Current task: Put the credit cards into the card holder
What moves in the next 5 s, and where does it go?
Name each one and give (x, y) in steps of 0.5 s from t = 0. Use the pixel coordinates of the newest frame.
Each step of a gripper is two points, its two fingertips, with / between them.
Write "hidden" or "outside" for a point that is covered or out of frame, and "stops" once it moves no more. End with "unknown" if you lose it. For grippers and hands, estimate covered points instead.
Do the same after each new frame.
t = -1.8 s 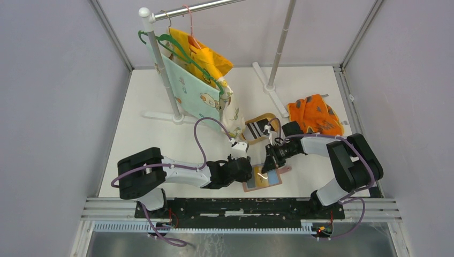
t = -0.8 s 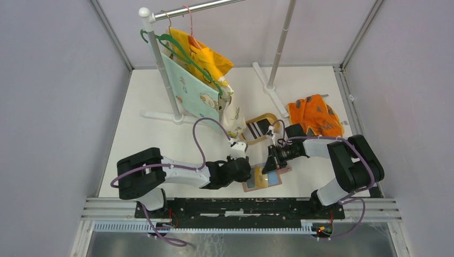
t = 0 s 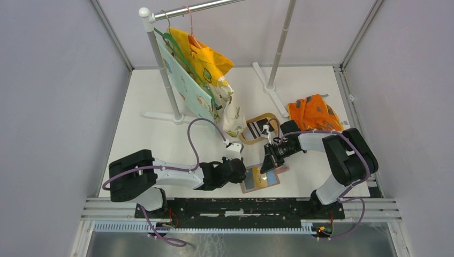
gold credit card: (260, 178) (258, 178) (257, 179) (257, 179) hidden hidden hidden hidden (248, 177) stops
robot's left gripper: (240, 171)/(243, 172) (240, 173)/(242, 173) (240, 173)/(243, 174) (252, 175)/(256, 176) (277, 176)/(278, 176) (268, 175)/(269, 176) (263, 174)/(266, 175) (256, 172)/(260, 173) (250, 169)/(257, 172) (239, 170)/(249, 175) (225, 161)/(236, 165)
robot's right gripper: (261, 171)/(261, 171) (261, 172)/(262, 172) (258, 173)/(258, 172) (257, 172)/(259, 172) (257, 173)/(259, 172) (257, 172)/(259, 172) (257, 171)/(259, 171) (259, 167)/(262, 166) (263, 159)/(265, 156) (267, 144)/(272, 123) (253, 128)/(259, 113)

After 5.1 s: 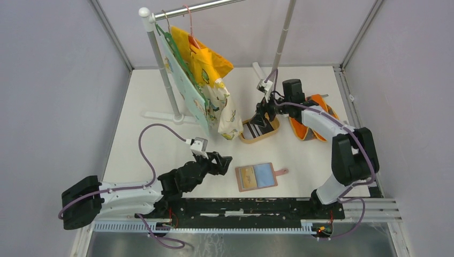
robot's left gripper: (217, 153)/(230, 156) (202, 146)/(220, 149) (207, 144)/(225, 147) (218, 144)/(231, 146) (226, 139)/(236, 140) (228, 141)/(235, 141) (229, 141)/(237, 142) stops
robot's right gripper: (250, 121)/(256, 111) (249, 124)/(254, 119) (250, 130)/(255, 127) (247, 132)/(251, 130) (245, 132)/(250, 131) (242, 131)/(245, 130) (240, 136)/(244, 135) (244, 134)/(247, 133) stops

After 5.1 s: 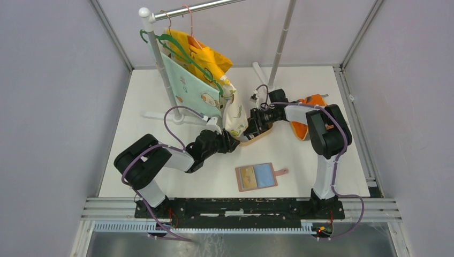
silver credit card: (250, 133) (250, 133) (250, 133) (250, 133) (250, 132) (252, 131) (254, 130) (256, 132) (253, 145) (246, 154) (243, 161)
robot's left gripper: (232, 141)/(239, 141) (232, 140)/(239, 140) (232, 140)/(239, 140) (233, 140)/(239, 141) (232, 140)/(239, 141) (232, 142)/(239, 143) (230, 143)/(237, 144) (226, 144)/(235, 146) (232, 153)/(238, 153) (240, 153)/(244, 153) (241, 154)/(241, 154)
robot's right gripper: (245, 133)/(247, 133) (249, 131)/(250, 130) (250, 129)/(251, 129) (251, 129)/(252, 129) (252, 129)/(252, 129) (256, 125)/(256, 125) (260, 120)/(260, 120) (261, 131)/(261, 131) (257, 143)/(257, 143) (250, 151)/(250, 151) (249, 154)/(249, 153)

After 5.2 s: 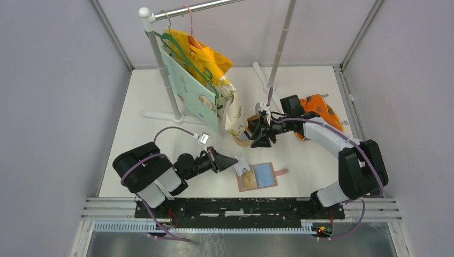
silver credit card: (241, 164) (243, 169) (245, 174) (247, 173) (246, 173) (246, 174) (247, 177) (248, 177) stops
robot's left gripper: (237, 160)/(237, 160) (234, 153)/(234, 153) (242, 170)/(242, 170) (247, 170)/(247, 170) (245, 168)/(245, 168) (244, 170)/(244, 170) (244, 175)/(244, 175) (245, 175)/(245, 175) stops
robot's right gripper: (251, 146)/(251, 139) (272, 173)/(266, 156) (276, 185)/(267, 166) (273, 185)/(264, 168) (273, 183)/(264, 165) stops

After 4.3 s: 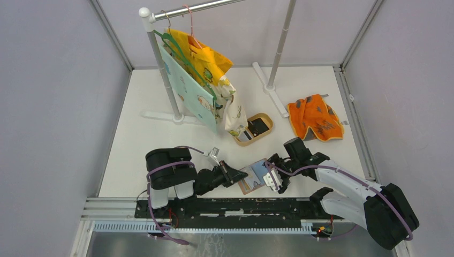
gold credit card: (248, 180) (248, 181) (248, 181) (248, 181) (248, 181) (247, 177) (245, 170) stops
silver credit card: (250, 177) (251, 177) (252, 177) (249, 177) (245, 176) (239, 168) (233, 156) (243, 165) (249, 164) (251, 163) (248, 167)
robot's left gripper: (248, 174)/(248, 174) (248, 174)/(248, 174) (249, 174)/(249, 174) (247, 175)/(247, 175) (240, 173)/(240, 173) (236, 164)/(236, 164) (226, 152)/(226, 152) (241, 161)/(241, 161) (246, 160)/(246, 160) (248, 159)/(248, 159) (244, 163)/(244, 163)
robot's right gripper: (271, 182)/(262, 166) (271, 182)/(262, 166) (271, 182)/(262, 166) (270, 182)/(262, 166) (265, 190)/(255, 173) (252, 184)/(246, 168) (259, 173)/(254, 152) (278, 178)/(273, 158) stops

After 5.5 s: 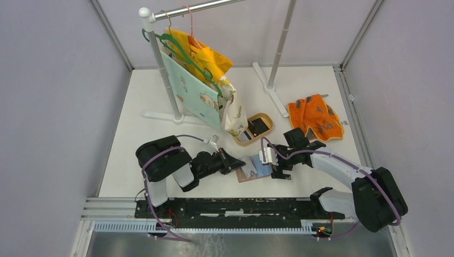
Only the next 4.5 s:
silver credit card: (248, 167) (250, 167) (251, 168) (252, 168) (254, 168) (255, 168) (257, 169) (258, 169) (258, 169) hidden
robot's left gripper: (245, 163)/(245, 163) (246, 163)/(246, 163) (247, 164)/(247, 164) (248, 165)/(248, 165) (250, 166)/(250, 166) (251, 166)/(251, 166) (253, 165)/(253, 165) stops
robot's right gripper: (275, 176)/(272, 157) (275, 176)/(272, 157) (274, 176)/(271, 157) (273, 176)/(270, 157) (272, 176)/(269, 157) (271, 176)/(268, 157) (271, 176)/(268, 157) (272, 172)/(269, 153) (249, 173)/(249, 173) (247, 173)/(247, 173)

